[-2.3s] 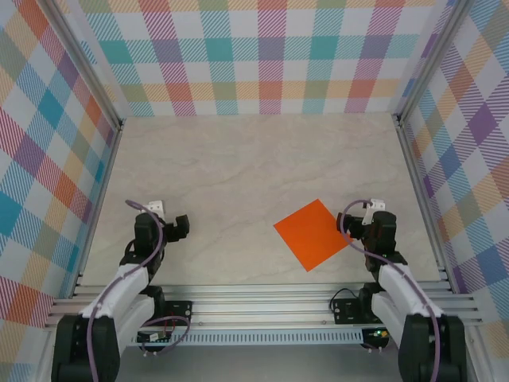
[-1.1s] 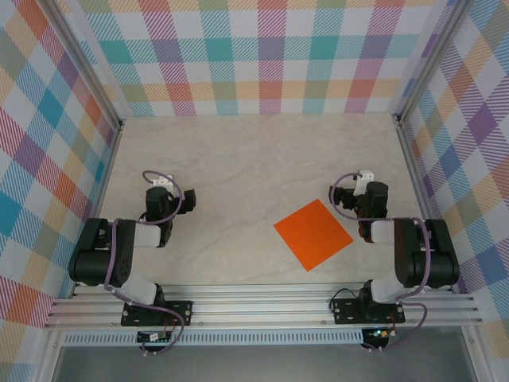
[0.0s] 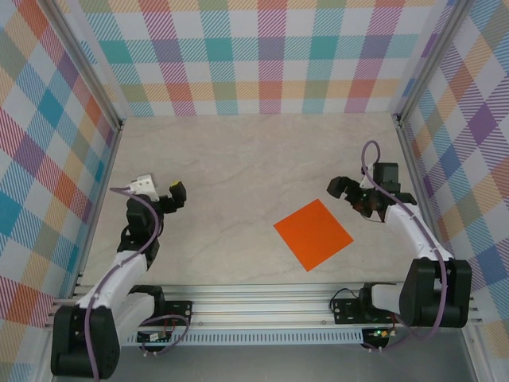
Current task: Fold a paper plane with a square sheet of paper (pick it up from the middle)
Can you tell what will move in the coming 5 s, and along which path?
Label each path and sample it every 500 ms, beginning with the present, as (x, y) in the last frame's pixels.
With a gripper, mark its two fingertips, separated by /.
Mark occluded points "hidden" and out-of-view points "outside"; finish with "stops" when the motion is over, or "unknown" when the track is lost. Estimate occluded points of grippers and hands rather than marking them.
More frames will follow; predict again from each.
orange square paper sheet: (313, 235) (313, 235) (313, 235) (304, 230) (286, 220) (278, 216) (278, 217) (278, 221) stops
robot's left gripper: (150, 188)/(177, 182) (144, 206)/(165, 189) (164, 226)/(184, 211) (172, 231)/(191, 216) (176, 232)/(194, 216) (192, 235)/(212, 223) (199, 233)/(221, 222) (199, 217)/(220, 203) (191, 188)/(209, 166) (191, 189)/(209, 168) (189, 207)/(212, 192)
robot's right gripper: (330, 189)/(351, 202) (317, 211)/(333, 224) (302, 242)/(320, 253) (294, 246)/(312, 256) (265, 230)/(284, 238) (285, 204)/(310, 211) (287, 213)/(311, 219) (285, 224)/(307, 233) (283, 225)/(307, 235) (274, 222)/(298, 229) (277, 224)/(299, 234)

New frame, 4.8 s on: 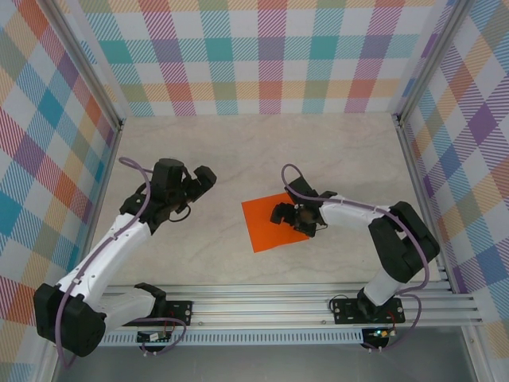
robot's left gripper: (190, 195)/(211, 177) (188, 207)/(211, 193) (188, 215)/(212, 203) (189, 218)/(213, 206) (191, 222)/(214, 209) (190, 224)/(213, 211) (188, 226)/(211, 212) (189, 227)/(212, 213) stops
robot's right gripper: (276, 222)/(299, 230) (282, 231)/(306, 240) (267, 227)/(295, 226) (263, 228)/(290, 225) (264, 228)/(288, 226) (271, 225)/(280, 224) (271, 214)/(278, 214) (265, 218)/(290, 215) (272, 220)/(282, 219) (274, 216)/(280, 215) (266, 217)/(290, 214)

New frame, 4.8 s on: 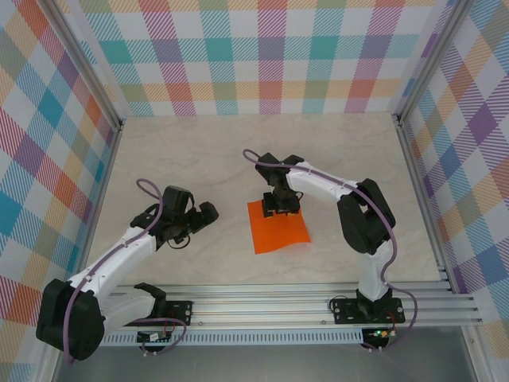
orange square paper sheet: (278, 223) (277, 224) (277, 224) (277, 223) (278, 224) (275, 225) (273, 220) (276, 214) (283, 223) (292, 228) (292, 229)
robot's left gripper: (191, 230)/(214, 215) (191, 230)/(214, 215) (191, 230)/(214, 215) (191, 230)/(214, 215) (191, 230)/(214, 216) (192, 232)/(215, 217) (192, 232)/(215, 218) (197, 230)/(219, 216) (225, 226)/(249, 216) (240, 226)/(262, 219) (250, 225)/(267, 220)
robot's right gripper: (270, 216)/(286, 214) (267, 223)/(288, 220) (272, 223)/(279, 222) (275, 218)/(280, 218) (264, 220)/(291, 216) (268, 226)/(283, 224) (270, 217)/(278, 217) (272, 205)/(280, 207) (285, 218)/(301, 224) (299, 222)/(318, 227) (299, 225)/(316, 229)

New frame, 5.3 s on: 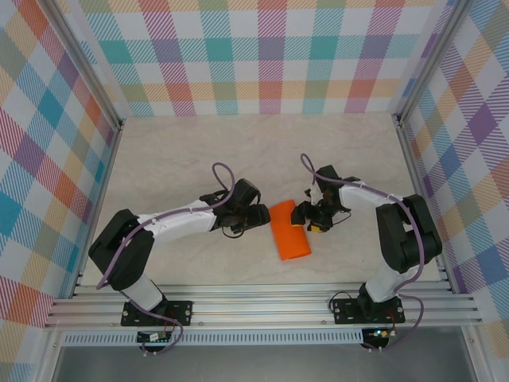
orange square paper sheet: (290, 229) (285, 222) (279, 216) (271, 203) (272, 207) (276, 207) stops
robot's left gripper: (249, 225)/(266, 219) (246, 223)/(263, 217) (237, 219)/(256, 213) (227, 210)/(245, 202) (231, 215)/(250, 208) (237, 215)/(254, 209) (242, 213)/(258, 207) (255, 208)/(269, 203) (270, 198)/(273, 197) (276, 201)/(277, 200) (278, 199)/(280, 197)
robot's right gripper: (293, 225)/(307, 229) (292, 224)/(299, 227) (284, 209)/(289, 212) (271, 195)/(276, 200) (278, 203)/(288, 210) (284, 205)/(299, 210) (284, 204)/(300, 210) (279, 202)/(295, 208) (283, 198)/(298, 206) (280, 194)/(293, 204) (281, 192)/(295, 203)

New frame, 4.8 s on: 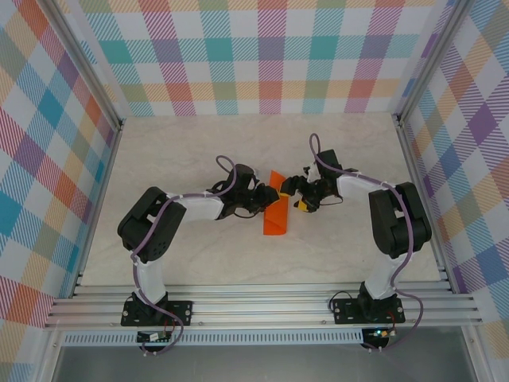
robot's left gripper: (276, 201)/(279, 198) (280, 197)/(282, 196) (275, 203)/(278, 201) (274, 200)/(276, 199) (272, 201)/(276, 199) (257, 202)/(267, 197) (251, 204)/(260, 200) stops
robot's right gripper: (280, 194)/(294, 205) (282, 191)/(295, 203) (283, 195)/(295, 205) (282, 202)/(294, 211) (281, 205)/(292, 213) (281, 204)/(293, 212) (277, 206)/(292, 212) stops

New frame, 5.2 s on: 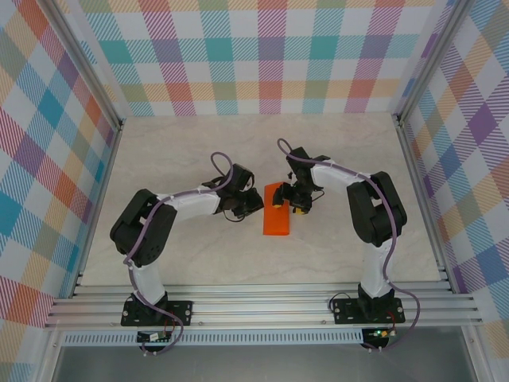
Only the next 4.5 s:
robot's right gripper: (277, 207)/(293, 212) (277, 207)/(294, 212) (278, 207)/(294, 212) (277, 207)/(294, 212) (279, 195)/(289, 199) (276, 203)/(281, 206) (279, 209)/(285, 212) (278, 206)/(283, 210) (280, 217)/(285, 220) (280, 222)/(285, 226)

